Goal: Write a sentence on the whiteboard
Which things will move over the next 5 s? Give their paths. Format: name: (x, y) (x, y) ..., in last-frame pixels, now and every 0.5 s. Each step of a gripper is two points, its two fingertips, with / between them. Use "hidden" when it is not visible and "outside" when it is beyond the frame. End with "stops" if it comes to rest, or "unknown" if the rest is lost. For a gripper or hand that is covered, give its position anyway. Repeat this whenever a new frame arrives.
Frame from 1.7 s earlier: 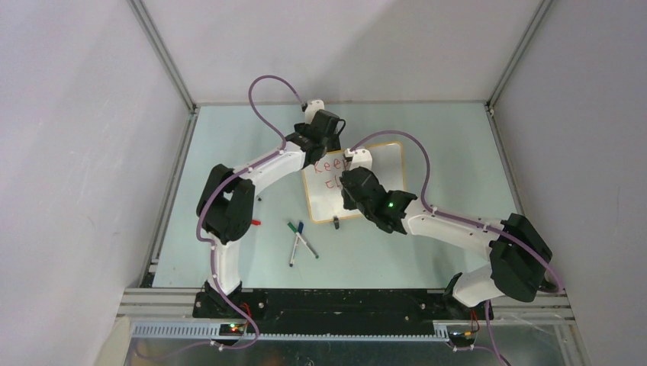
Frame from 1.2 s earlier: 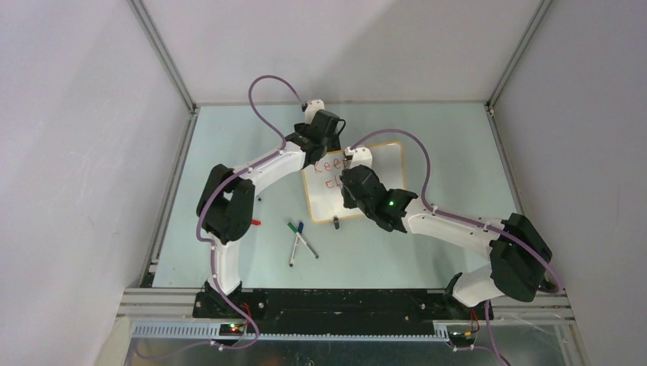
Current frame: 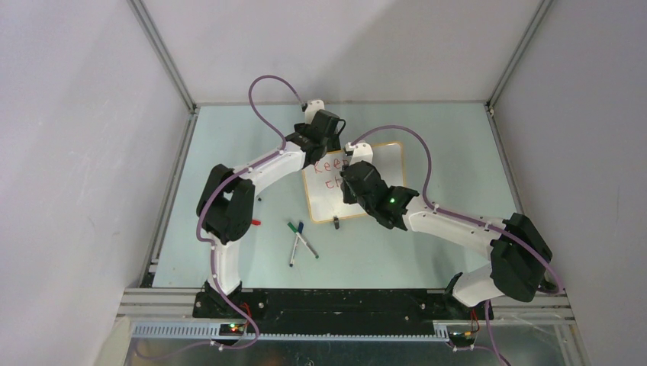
red marker: (344, 176) (345, 175) (347, 175) (347, 176) (347, 179) (354, 179) (361, 172) (353, 177) (356, 179) (359, 177) (363, 177)
robot's left gripper: (311, 147)/(332, 143) (311, 147)/(332, 143) (311, 147)/(332, 143) (311, 147)/(331, 143) (311, 147)/(331, 144) (311, 147)/(331, 144) (311, 147)/(332, 144) (311, 147)/(332, 144) (310, 147)/(332, 143) (305, 143)/(329, 139) (265, 136)/(291, 127)
robot's right gripper: (344, 185)/(346, 184) (346, 183)/(347, 183) (347, 184)/(349, 184) (348, 186)/(350, 186) (349, 189)/(351, 189) (352, 185)/(354, 185) (363, 165)/(364, 165) (347, 178)/(349, 178) (353, 179)/(354, 178) (356, 176)/(358, 176) (360, 176)/(362, 176)

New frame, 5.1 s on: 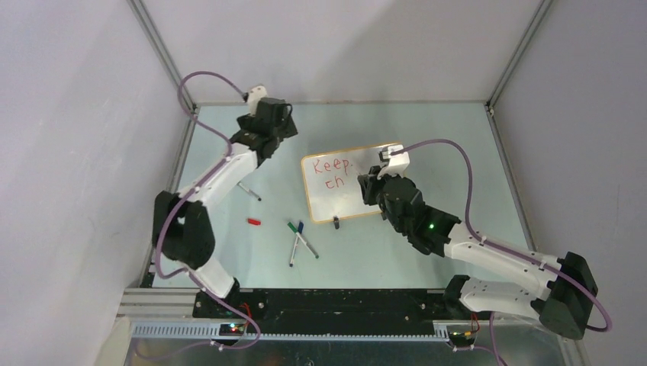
robot's left gripper: (261, 136)/(287, 126) (244, 155)/(269, 143) (259, 168)/(283, 160) (280, 164)/(297, 161) (299, 165)/(313, 163) (300, 163)/(310, 162) stops
robot's right gripper: (360, 176)/(362, 176) (361, 176)/(363, 176) (360, 177)/(361, 177) (357, 179)/(359, 178) (356, 180)/(358, 179) (355, 181)/(357, 180) (354, 182)/(356, 182) (353, 183)/(355, 183) (353, 189)/(355, 188) stops

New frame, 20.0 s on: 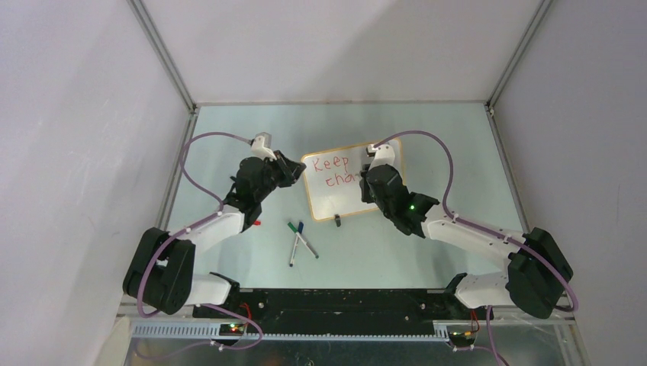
red marker: (364, 177) (365, 175) (366, 173) (365, 171) (364, 172) (364, 173) (365, 174) (366, 175) (364, 176) (371, 175) (382, 171)
robot's right gripper: (362, 182)/(364, 182) (364, 181)/(366, 180) (365, 180)/(367, 179) (363, 177)/(365, 177) (361, 179)/(363, 179) (362, 182)/(364, 181) (364, 182)/(366, 182) (366, 184)/(368, 184) (364, 186)/(366, 185) (360, 188)/(361, 187) (387, 168)/(388, 168)

